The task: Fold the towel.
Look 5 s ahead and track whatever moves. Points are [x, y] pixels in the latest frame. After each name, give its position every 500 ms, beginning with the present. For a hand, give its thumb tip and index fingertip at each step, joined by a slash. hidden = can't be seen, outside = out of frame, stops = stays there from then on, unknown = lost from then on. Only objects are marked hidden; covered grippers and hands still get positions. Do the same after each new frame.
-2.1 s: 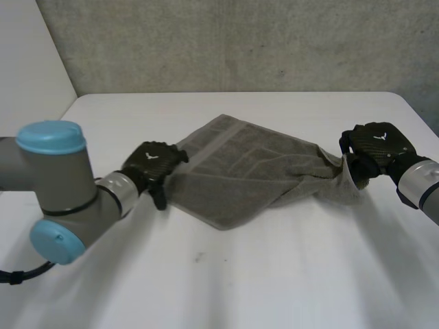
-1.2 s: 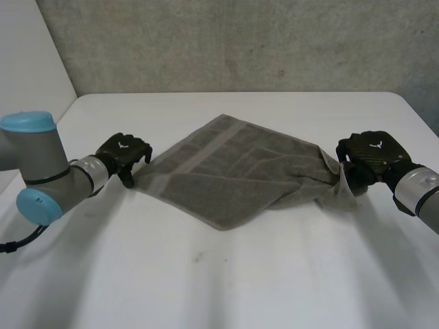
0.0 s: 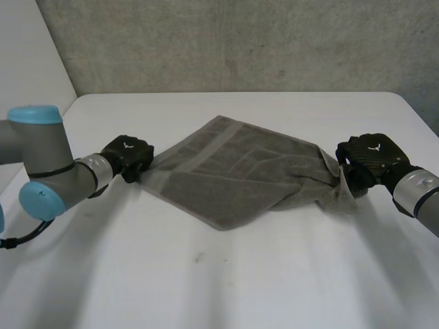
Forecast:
gray towel: [246, 173] [254, 180] [296, 190] [285, 163] [275, 163] [266, 164] [264, 164] [262, 162] [244, 157] [268, 138] [245, 123]
left robot hand: [132, 180]/[143, 171] [108, 155]/[122, 142] [103, 141]/[115, 129] [119, 157]/[126, 148] [121, 160]/[129, 151] [124, 164]/[132, 155] [125, 165]/[133, 156] [125, 167]/[134, 157] [113, 134]/[123, 123] [63, 55]/[78, 43] [84, 22]/[95, 19]
right robot hand: [350, 178]/[342, 164] [373, 135]/[361, 121] [385, 82]/[372, 63] [361, 87]/[351, 68] [357, 150]/[342, 124] [354, 213]/[333, 181] [361, 209]/[341, 181] [366, 204]/[349, 186] [393, 149]/[379, 138] outside outside

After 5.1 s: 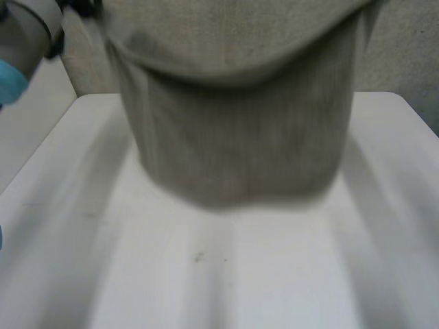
gray towel: [240, 120] [244, 136] [249, 151] [260, 170] [273, 190] [269, 184] [268, 183] [268, 182] [294, 188] [305, 192] [280, 190]
left robot hand: [88, 15]/[99, 14] [95, 90]/[105, 85] [103, 165]/[111, 156] [119, 172]/[126, 163] [137, 162]/[145, 154] [149, 149]/[159, 121] [146, 166]/[161, 122] [143, 183]/[162, 123] [140, 189]/[158, 129] [139, 192]/[157, 130] [142, 192]/[161, 130]
right robot hand: outside outside [412, 174]/[395, 167] [401, 173]/[387, 166] [389, 171]/[377, 164] [371, 156]/[359, 132] [385, 185]/[370, 154] [399, 214]/[380, 176] outside outside [250, 189]/[238, 163]

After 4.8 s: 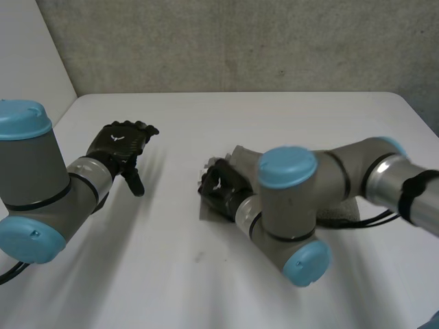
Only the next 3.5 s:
gray towel: [280, 190] [280, 190] [280, 190] [279, 190] [277, 191] [275, 192] [264, 193] [253, 193]
left robot hand: [139, 194]/[158, 132] [146, 188]/[166, 127] [205, 199]/[231, 161] [212, 207]/[235, 184] [196, 219]/[223, 185] [187, 208]/[217, 154] [206, 185]/[229, 124] [224, 162]/[240, 95]
right robot hand: [209, 186]/[205, 178] [311, 194]/[287, 140] [333, 228]/[309, 173] [333, 231]/[310, 178] [337, 230]/[319, 185] [344, 206]/[335, 176] [334, 195]/[324, 152] [323, 185]/[313, 127]

